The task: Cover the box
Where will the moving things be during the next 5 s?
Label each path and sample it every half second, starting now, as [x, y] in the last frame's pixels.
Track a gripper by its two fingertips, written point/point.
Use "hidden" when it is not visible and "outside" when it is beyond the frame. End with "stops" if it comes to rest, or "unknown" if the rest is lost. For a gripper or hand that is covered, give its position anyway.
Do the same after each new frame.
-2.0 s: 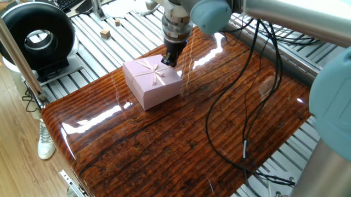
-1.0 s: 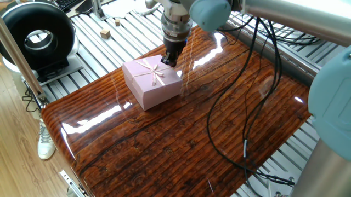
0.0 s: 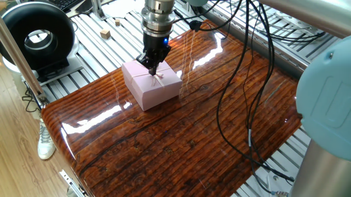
gripper: [152, 73]/[152, 73] [146, 76]/[146, 76] [141, 78]/[142, 78] [141, 79]/[141, 78] [138, 74]/[138, 74] [133, 72]/[133, 72] [130, 68]/[131, 68] [131, 67]/[131, 67] [127, 66]/[128, 65] [129, 66]/[129, 65] [138, 67]/[138, 67]

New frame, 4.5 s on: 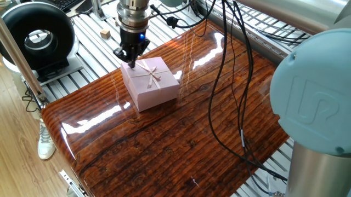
gripper: [131, 66]/[131, 66] [138, 67]/[138, 67] [138, 68]/[138, 68] [137, 68]/[137, 68] [135, 67]/[135, 67] [131, 67]/[131, 67] [128, 66]/[128, 66] stops

